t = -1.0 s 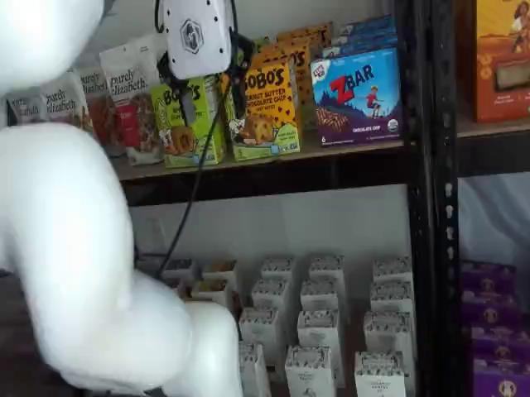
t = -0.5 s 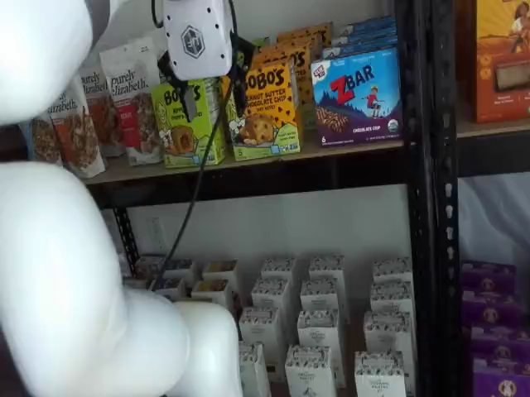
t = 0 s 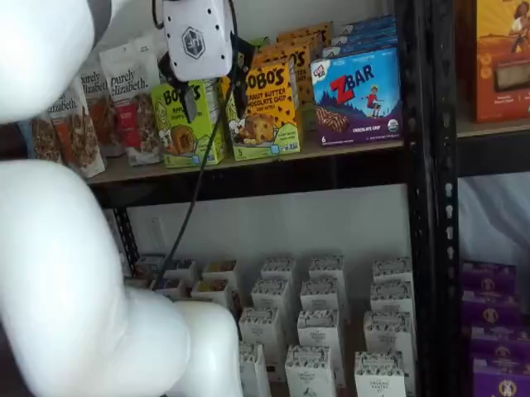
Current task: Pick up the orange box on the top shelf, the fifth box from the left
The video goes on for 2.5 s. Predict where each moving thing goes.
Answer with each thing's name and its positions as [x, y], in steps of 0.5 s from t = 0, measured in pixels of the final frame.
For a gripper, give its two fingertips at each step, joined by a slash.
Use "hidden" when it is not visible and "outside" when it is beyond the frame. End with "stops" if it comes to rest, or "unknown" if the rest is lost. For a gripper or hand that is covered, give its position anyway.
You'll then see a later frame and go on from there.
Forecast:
gripper: [196, 116]/[242, 112] [196, 117]/[242, 113] [196, 120]/[242, 116] [197, 122]/[243, 119] [205, 123]/[248, 115] [208, 114]/[252, 108]

